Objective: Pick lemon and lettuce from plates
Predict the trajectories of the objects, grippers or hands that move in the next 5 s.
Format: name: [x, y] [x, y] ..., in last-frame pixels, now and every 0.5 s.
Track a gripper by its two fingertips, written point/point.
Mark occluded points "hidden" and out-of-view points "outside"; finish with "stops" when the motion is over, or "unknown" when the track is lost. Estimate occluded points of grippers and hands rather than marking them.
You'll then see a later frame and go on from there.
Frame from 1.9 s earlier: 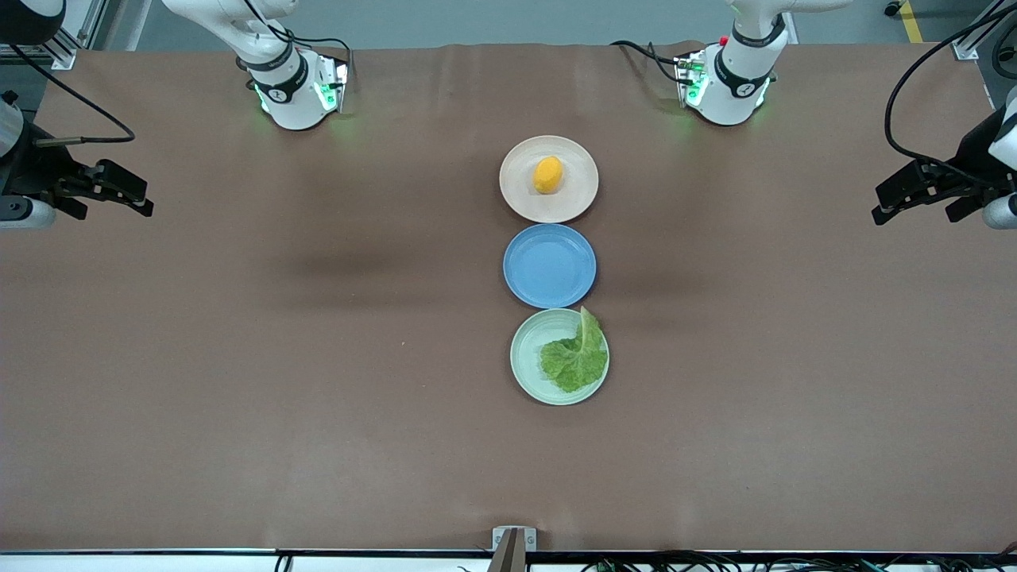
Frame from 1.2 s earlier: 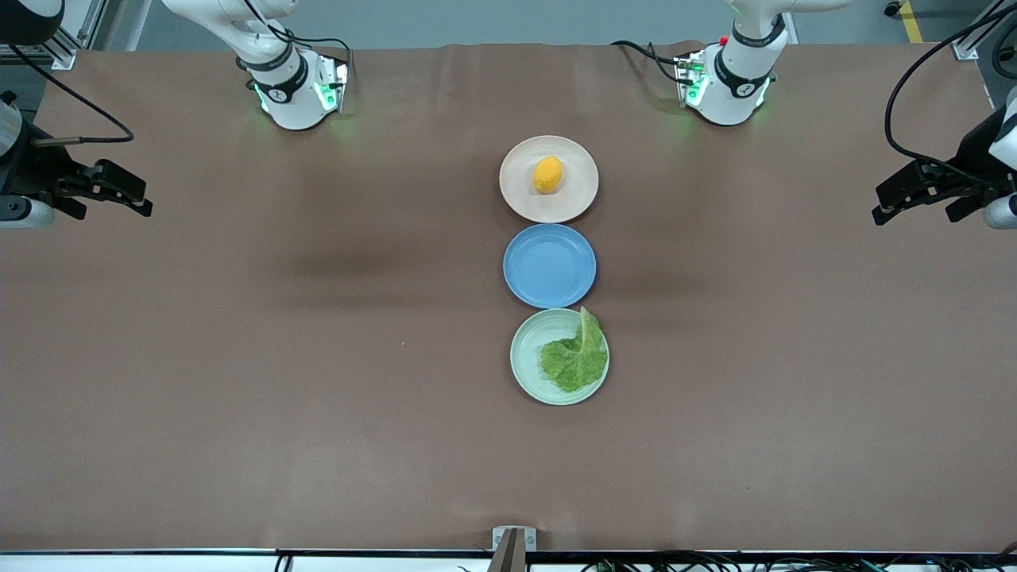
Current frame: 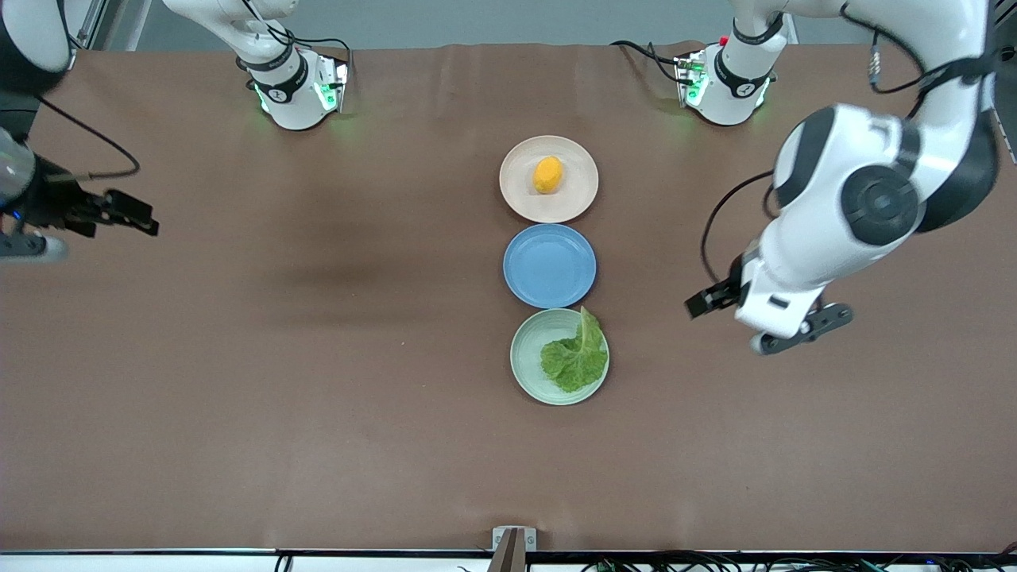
yellow lemon: [548, 175] [548, 175] [548, 175] [548, 175] [548, 175] [548, 175] [547, 175] [544, 177] [528, 192] [491, 216] [375, 279]
green lettuce leaf: [575, 356] [575, 356] [575, 356] [575, 356] [575, 356] [575, 356] [575, 357] [583, 354] [645, 334] [699, 317] [718, 313]
robot's left gripper: [694, 313]/[743, 292] [611, 371]/[637, 332] [567, 378]/[582, 337] [561, 369]/[576, 331] [560, 365]/[574, 331] [563, 360]/[573, 335] [564, 352]/[567, 346] [562, 355]/[563, 352] [628, 331]/[630, 328] [696, 302]/[699, 300] [715, 299]/[718, 298]
robot's right gripper: [99, 233]/[156, 231] [164, 252]/[216, 254] [333, 217]/[381, 233] [473, 173]/[514, 188] [516, 167]/[553, 181] [524, 162]/[559, 175] [534, 169]/[569, 182] [537, 173]/[564, 184] [537, 179]/[559, 188] [488, 207]/[515, 217] [360, 272]/[388, 277]

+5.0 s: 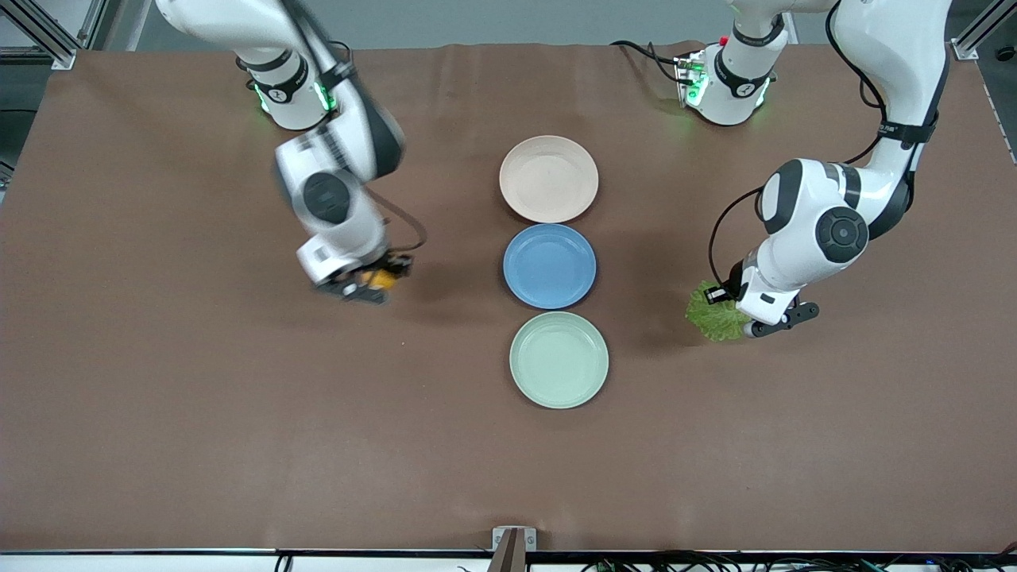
yellow lemon: [380, 278] [321, 290] [290, 299] stops
robot's left gripper: [715, 299]/[718, 298] [720, 298]/[723, 297] [716, 302]/[720, 301] [726, 295]/[759, 291] [790, 262]/[840, 259] [857, 225]/[915, 221] [889, 215]/[952, 210] stops
robot's right gripper: [370, 268]/[399, 273] [281, 296]/[309, 295] [278, 295]/[303, 291] [282, 302]/[307, 298] [282, 303]/[307, 299] [281, 303]/[306, 299] [278, 304]/[303, 299] [262, 309]/[300, 302] [198, 300]/[245, 293] [139, 264]/[193, 260] [77, 256]/[139, 254]

